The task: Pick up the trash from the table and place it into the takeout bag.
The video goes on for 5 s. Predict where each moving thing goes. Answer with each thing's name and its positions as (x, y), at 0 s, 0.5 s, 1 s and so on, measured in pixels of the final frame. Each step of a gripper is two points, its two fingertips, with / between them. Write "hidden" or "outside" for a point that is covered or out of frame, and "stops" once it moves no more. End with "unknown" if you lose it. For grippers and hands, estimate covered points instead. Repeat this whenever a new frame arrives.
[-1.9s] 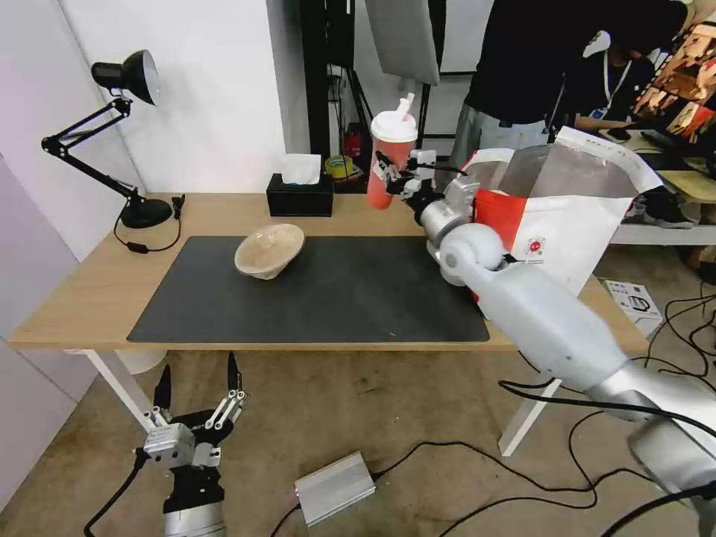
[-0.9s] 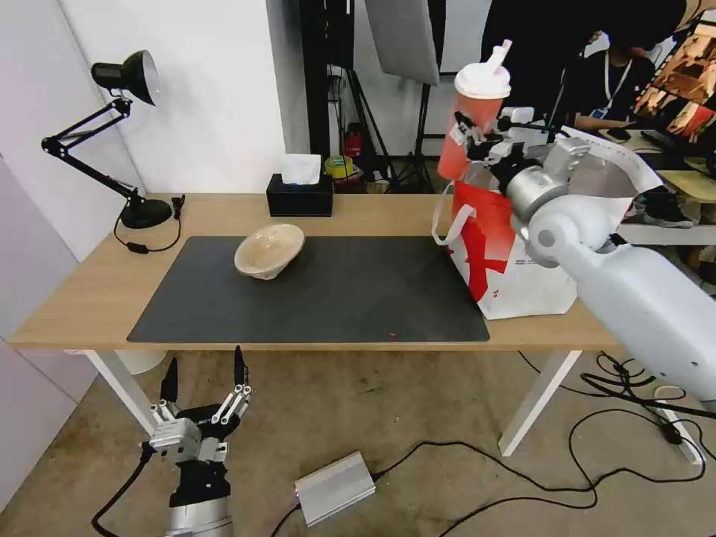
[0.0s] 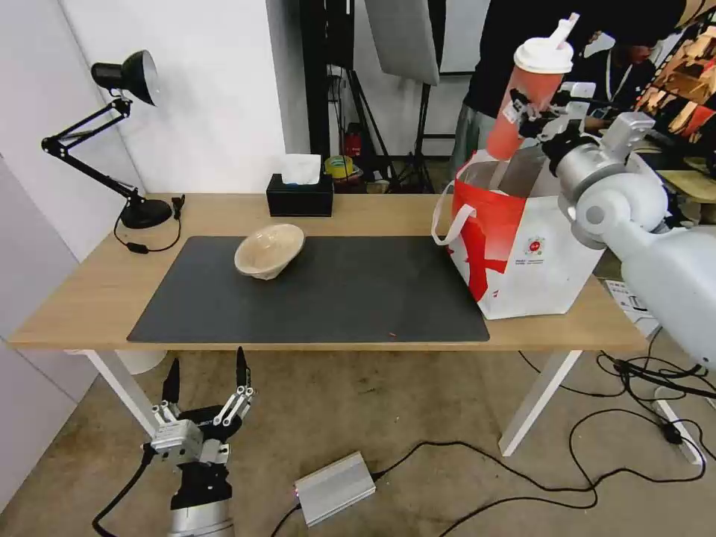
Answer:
red cup with white lid and straw: (529, 96) (556, 132) (558, 145) (555, 151) (553, 160) hidden hidden hidden hidden hidden hidden
robot's right gripper: (521, 93)/(519, 93) (547, 130)/(544, 130) (551, 141)/(549, 141) (547, 141)/(544, 141) (545, 151)/(542, 152) (543, 167)/(541, 168) (557, 171)/(530, 176) (573, 168)/(525, 177) (572, 167)/(524, 177) (571, 163)/(522, 173) (562, 143)/(512, 147)

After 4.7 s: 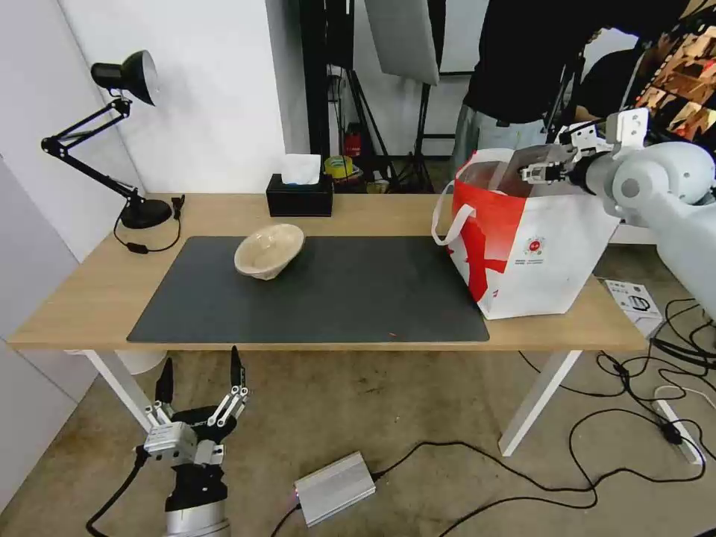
robot's left gripper: (168, 364)/(235, 350) (167, 364)/(235, 350) (164, 363)/(232, 349) (161, 357)/(230, 343) (159, 357)/(229, 343) (164, 360)/(233, 346) (166, 360)/(234, 347) (168, 362)/(235, 349) (168, 363)/(235, 349) (168, 363)/(234, 349) (159, 348)/(226, 333)
robot's right gripper: (568, 160)/(519, 168) (560, 126)/(510, 127) (570, 113)/(515, 109) (564, 165)/(504, 164) (547, 240)/(487, 241) (517, 320)/(460, 326) (504, 351)/(450, 358) (498, 361)/(444, 370) (501, 350)/(445, 360) stops

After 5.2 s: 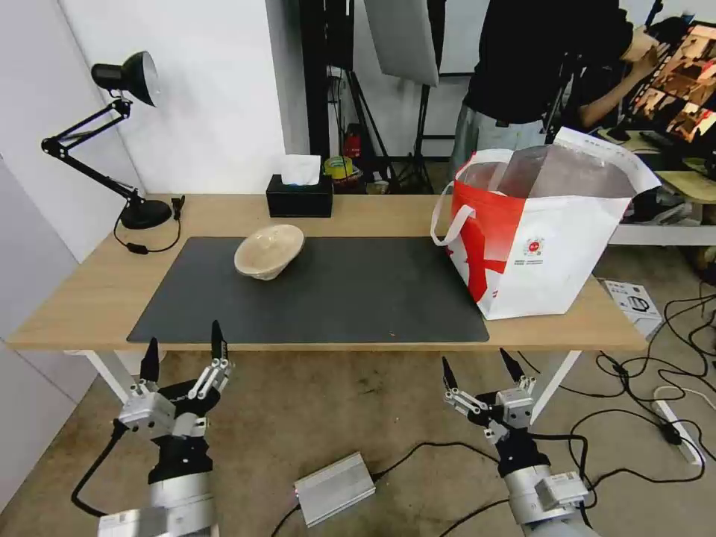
robot's left gripper: (155, 344)/(219, 326) (169, 340)/(212, 310) (198, 319)/(221, 281) (203, 315)/(221, 274) (190, 323)/(212, 281) (196, 307)/(217, 266) (196, 307)/(217, 266) (206, 305)/(225, 264) (223, 302)/(243, 263) (235, 294)/(255, 257) (251, 290)/(270, 254)

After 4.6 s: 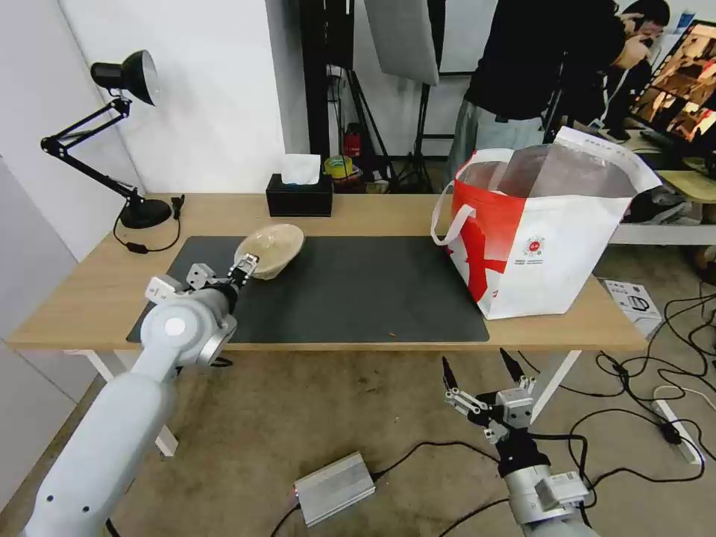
beige paper bowl: (268, 251) (268, 251) (268, 251) (268, 251) (268, 251) (268, 251) (270, 250) (275, 246) (279, 244) (283, 230) (295, 195)
robot's left gripper: (238, 293)/(257, 256) (254, 290)/(273, 254) (257, 288)/(276, 252) (256, 286)/(274, 251) (253, 279)/(271, 243) (256, 276)/(272, 240) (258, 273)/(272, 245) (261, 262)/(265, 253) (259, 260)/(259, 260) (266, 251)/(266, 250) (269, 212)/(269, 212)

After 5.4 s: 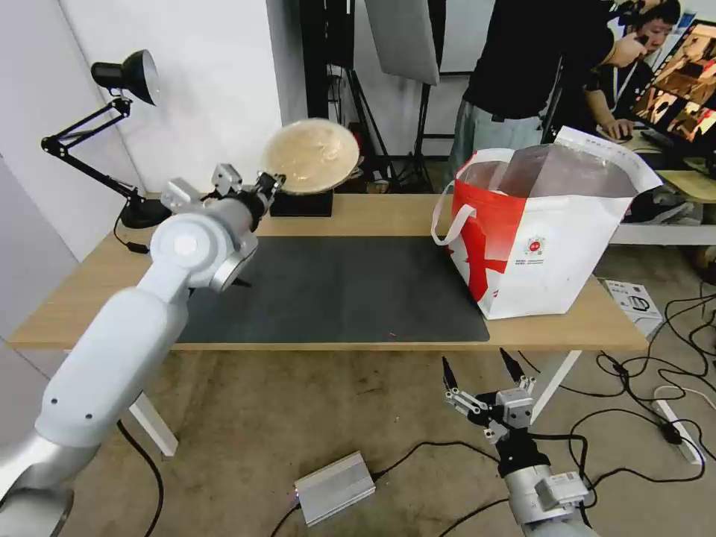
beige paper bowl: (311, 157) (360, 130) (416, 101) (477, 89) (514, 99) (528, 125) (531, 142) (530, 158) (527, 169) (510, 177) (496, 184)
robot's left gripper: (284, 176)/(284, 176) (335, 146)/(335, 146) (390, 119)/(390, 119) (445, 106)/(445, 106) (476, 116)/(477, 116) (492, 134)/(493, 134) (498, 139)/(499, 140) (500, 151)/(501, 151) (497, 162)/(497, 162) (486, 151)/(506, 163) (475, 140)/(520, 164)

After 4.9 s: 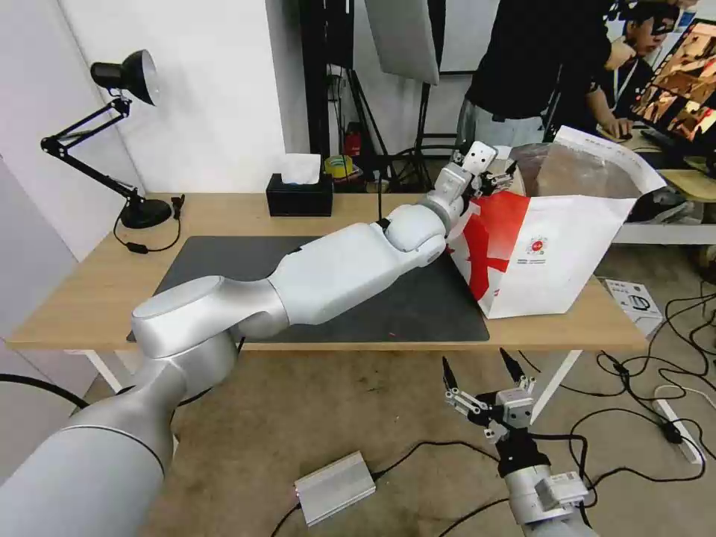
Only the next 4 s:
robot's left gripper: (478, 142)/(518, 164) (442, 107)/(493, 128) (362, 111)/(417, 128) (305, 139)/(360, 153) (241, 184)/(299, 194) (185, 223)/(250, 228) (161, 286)/(232, 285) (177, 344)/(249, 339) (194, 361)/(263, 355)

